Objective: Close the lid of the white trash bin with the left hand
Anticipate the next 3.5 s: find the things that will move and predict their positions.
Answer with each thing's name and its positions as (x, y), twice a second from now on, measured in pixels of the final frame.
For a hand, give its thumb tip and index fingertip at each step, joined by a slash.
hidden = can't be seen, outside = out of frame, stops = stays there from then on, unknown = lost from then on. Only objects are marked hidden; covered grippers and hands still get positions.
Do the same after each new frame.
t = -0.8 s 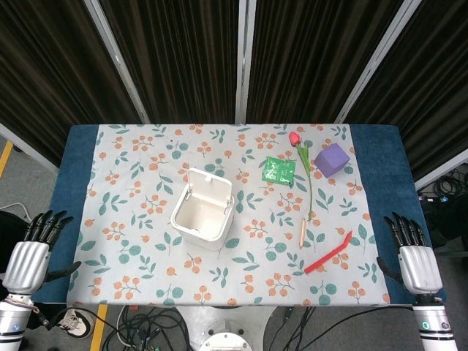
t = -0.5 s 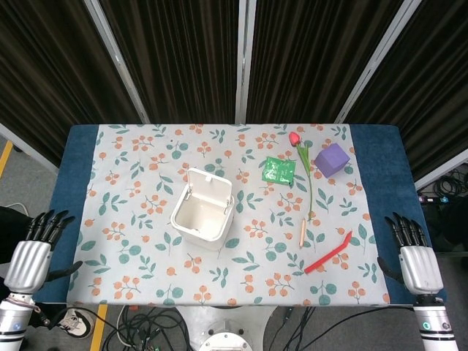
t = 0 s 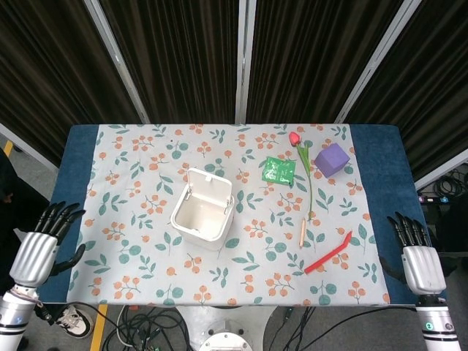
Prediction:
white trash bin lid: (210, 187) (210, 187) (210, 187) (210, 187) (210, 190) (208, 197) (205, 206) (204, 210)
left robot hand: (84, 245)/(86, 211) (115, 221)/(131, 194) (146, 199)/(174, 178) (173, 183)/(200, 166) (185, 186)/(211, 169) (184, 196)/(212, 181) (181, 209)/(210, 195) (182, 216)/(209, 203)

